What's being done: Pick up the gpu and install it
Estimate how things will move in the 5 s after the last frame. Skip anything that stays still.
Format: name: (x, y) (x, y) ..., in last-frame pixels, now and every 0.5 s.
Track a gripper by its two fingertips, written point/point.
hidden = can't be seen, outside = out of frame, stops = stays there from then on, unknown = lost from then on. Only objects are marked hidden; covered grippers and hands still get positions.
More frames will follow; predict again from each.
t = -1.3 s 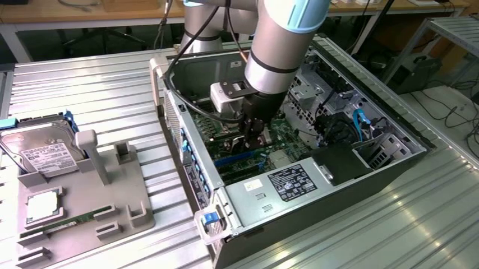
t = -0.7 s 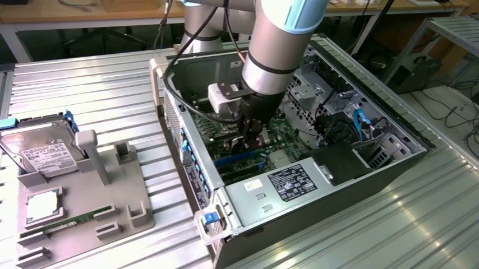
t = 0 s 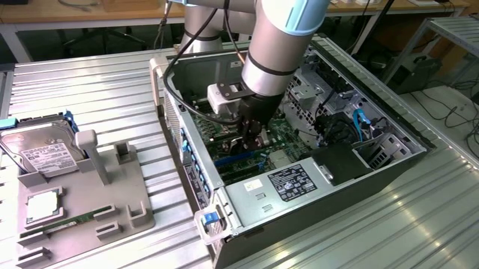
gripper: (238, 144)/(242, 151) (238, 146)/(241, 152) (238, 146)/(241, 153) (237, 147)/(241, 154) (237, 148)/(240, 155) (237, 149)/(240, 156) (236, 151)/(239, 158) (236, 151)/(239, 158) (236, 148)/(241, 156) (237, 140)/(243, 151) (239, 133)/(246, 145)

